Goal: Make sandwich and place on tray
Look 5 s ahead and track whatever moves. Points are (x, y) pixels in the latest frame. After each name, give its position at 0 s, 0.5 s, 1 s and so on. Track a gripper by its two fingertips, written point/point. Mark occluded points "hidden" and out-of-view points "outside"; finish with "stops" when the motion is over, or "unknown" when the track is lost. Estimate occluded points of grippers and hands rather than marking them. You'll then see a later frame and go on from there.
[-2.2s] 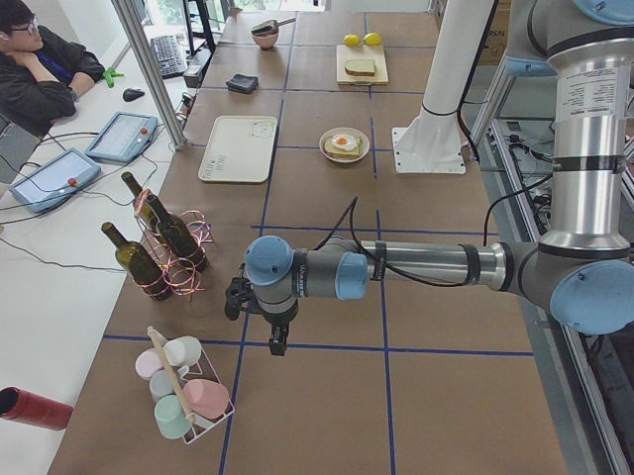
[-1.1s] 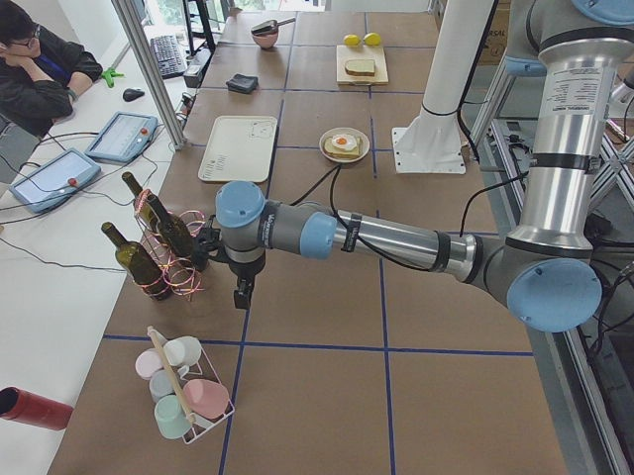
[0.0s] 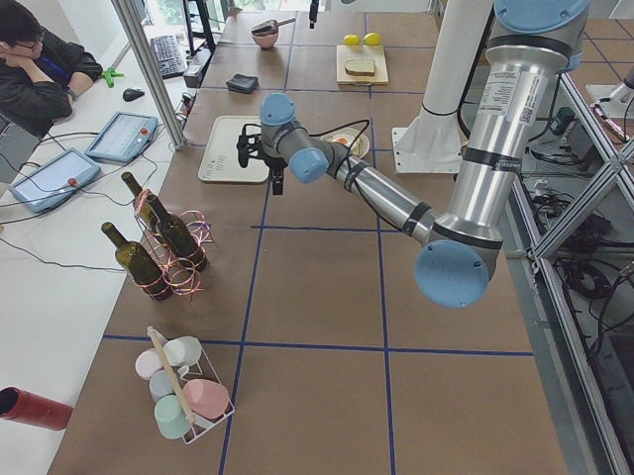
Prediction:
robot's left gripper: (277, 194)/(277, 169) (297, 172)/(294, 148) (310, 155)/(306, 133) (314, 148)/(308, 126) stops
robot's right gripper: (313, 28)/(315, 22) (333, 40)/(335, 33) (341, 50)/(342, 43) (350, 56)/(350, 48) (356, 61)/(356, 54) (362, 63)/(361, 56) (363, 64)/(362, 59) (364, 65)/(363, 60) (363, 64)/(363, 63) (363, 64)/(362, 63) (359, 60)/(359, 60)

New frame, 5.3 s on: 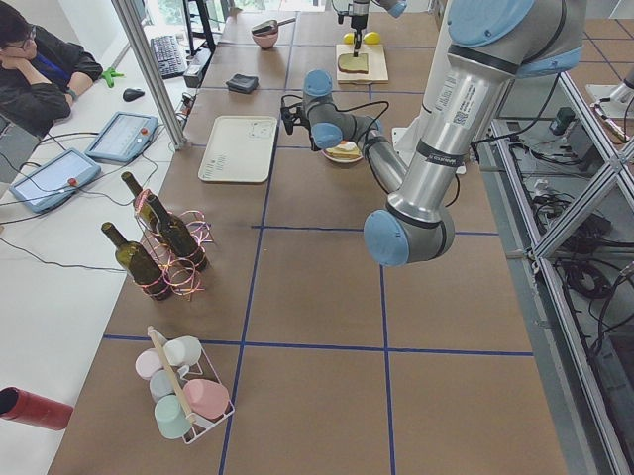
plain bread slice: (353, 63) (340, 58) (339, 79) (340, 104) hidden hidden hidden hidden hidden (338, 140) (337, 139)
robot's left gripper: (314, 149)/(308, 127) (313, 150)/(308, 129) (314, 150)/(308, 128) (314, 151)/(308, 129) (314, 152)/(309, 130) (315, 153)/(309, 131) (321, 158)/(316, 137) (334, 158)/(331, 146) (344, 166)/(342, 155) (348, 168)/(346, 160) (348, 165)/(347, 163)
robot's right gripper: (356, 58)/(356, 57) (344, 52)/(344, 52) (330, 68)/(330, 68) (337, 99)/(337, 99) (337, 124)/(337, 124) (337, 132)/(337, 131) (338, 126)/(338, 122) (327, 102)/(328, 97) (320, 90)/(323, 85) (319, 84)/(323, 78) (318, 82)/(322, 76)

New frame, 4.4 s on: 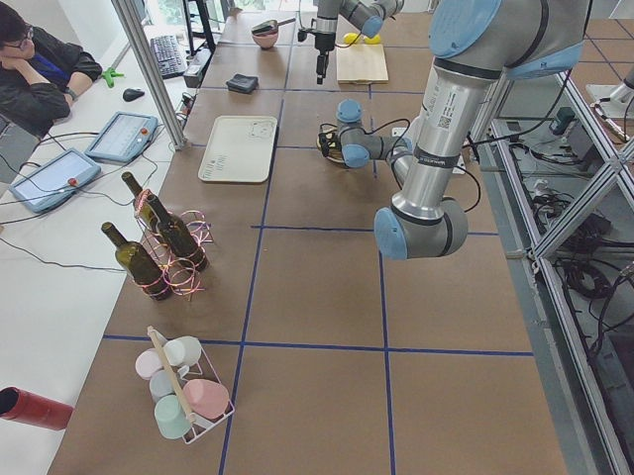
plain bread slice: (338, 141) (337, 140) (334, 137) (317, 135) (287, 134) (257, 134) (244, 136) (231, 139) stops
round white plate: (343, 145) (342, 145) (339, 141) (322, 138) (294, 136) (265, 135) (252, 137) (239, 140) (234, 142) stops
bread with fried egg: (343, 145) (341, 145) (338, 142) (321, 140) (292, 138) (263, 137) (251, 139) (238, 142) stops
robot's left gripper: (348, 168)/(346, 159) (348, 166)/(347, 163) (348, 160)/(347, 158) (339, 150)/(338, 148) (317, 144)/(317, 143) (286, 146)/(285, 144) (262, 149)/(261, 148) (257, 152)/(256, 151) (257, 152)/(256, 150) (277, 158)/(264, 141) (284, 162)/(277, 141)
robot's right gripper: (320, 84)/(323, 78) (319, 83)/(322, 76) (318, 78)/(320, 70) (321, 66)/(321, 56) (324, 50)/(322, 39) (325, 32)/(321, 21) (324, 21)/(320, 12) (323, 20)/(320, 10) (322, 19)/(319, 9) (321, 17)/(318, 8) (321, 8)/outside

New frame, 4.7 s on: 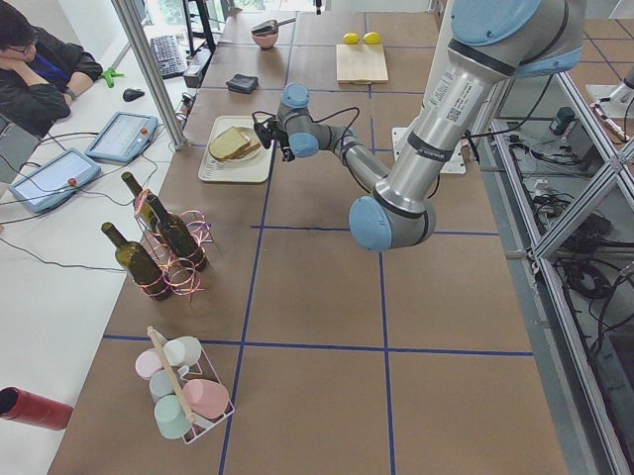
robot's left gripper: (283, 160)/(272, 140) (278, 166)/(274, 145) (262, 203)/(266, 181) (257, 272)/(267, 245) (267, 346)/(280, 312) (275, 355)/(285, 319) (278, 351)/(286, 314) stops
robot's right gripper: (321, 14)/(319, 5) (322, 4)/outside stops

